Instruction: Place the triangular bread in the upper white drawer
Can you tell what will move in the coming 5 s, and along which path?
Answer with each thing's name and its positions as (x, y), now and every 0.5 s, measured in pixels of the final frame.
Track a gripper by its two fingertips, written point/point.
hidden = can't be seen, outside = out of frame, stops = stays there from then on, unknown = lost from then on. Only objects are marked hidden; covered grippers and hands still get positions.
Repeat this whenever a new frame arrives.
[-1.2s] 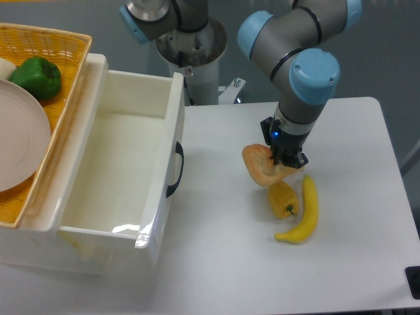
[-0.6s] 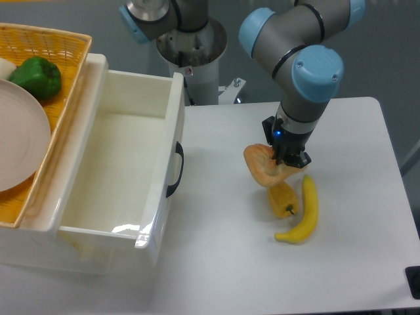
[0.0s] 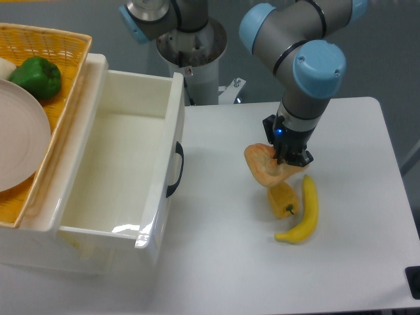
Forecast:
triangular bread: (272, 165) (268, 165) (264, 165) (256, 163) (236, 157) (215, 150) (184, 147) (153, 145) (131, 144) (139, 163) (144, 172)
gripper: (277, 161)/(277, 161) (275, 163)/(275, 163) (272, 161)/(272, 161) (262, 157)/(262, 157) (249, 157)/(249, 157) (223, 143)/(223, 143) (189, 136)/(189, 136) (151, 137)/(151, 137) (136, 138)/(134, 137) (139, 145)/(125, 133) (136, 145)/(119, 131)

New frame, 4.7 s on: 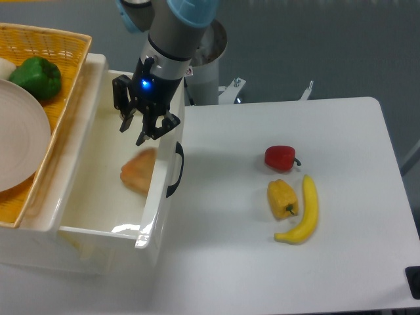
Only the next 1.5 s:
gripper: (140, 146)/(123, 132) (138, 145)/(121, 131) (182, 155)/(156, 138) (208, 164)/(171, 142)

